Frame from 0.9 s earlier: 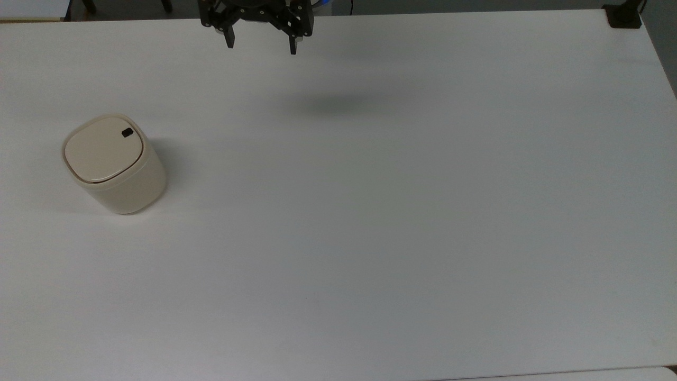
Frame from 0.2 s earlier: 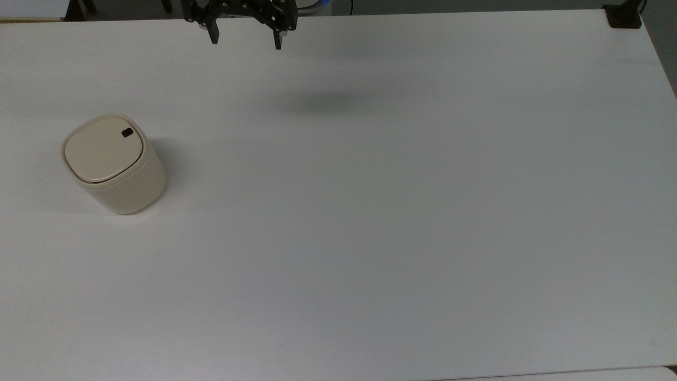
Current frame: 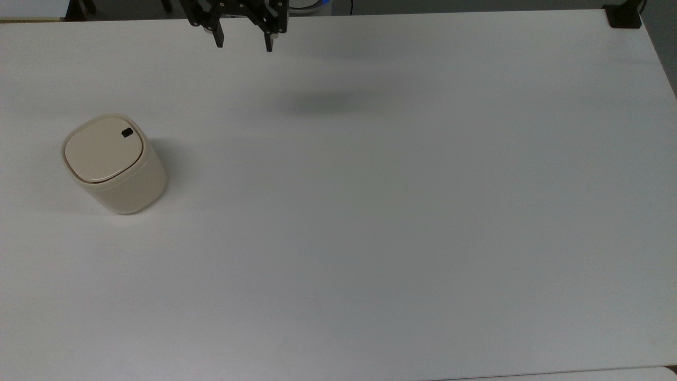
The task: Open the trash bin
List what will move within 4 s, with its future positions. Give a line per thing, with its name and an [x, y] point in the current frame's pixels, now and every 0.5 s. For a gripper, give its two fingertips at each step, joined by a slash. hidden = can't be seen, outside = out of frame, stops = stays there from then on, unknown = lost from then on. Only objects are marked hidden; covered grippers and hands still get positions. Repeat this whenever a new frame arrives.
cream trash bin lid: [104, 149] [104, 149] [104, 149] [104, 149] [104, 150] [102, 149] [83, 148] [67, 148] [67, 148]
black robot gripper: [220, 47]/[269, 52] [174, 63]/[192, 66] [127, 101]/[132, 103] [107, 133]/[112, 134] [111, 141]/[115, 143] [112, 142]/[116, 144] [132, 119]/[146, 123] [180, 70]/[223, 77] [210, 39]/[274, 47]

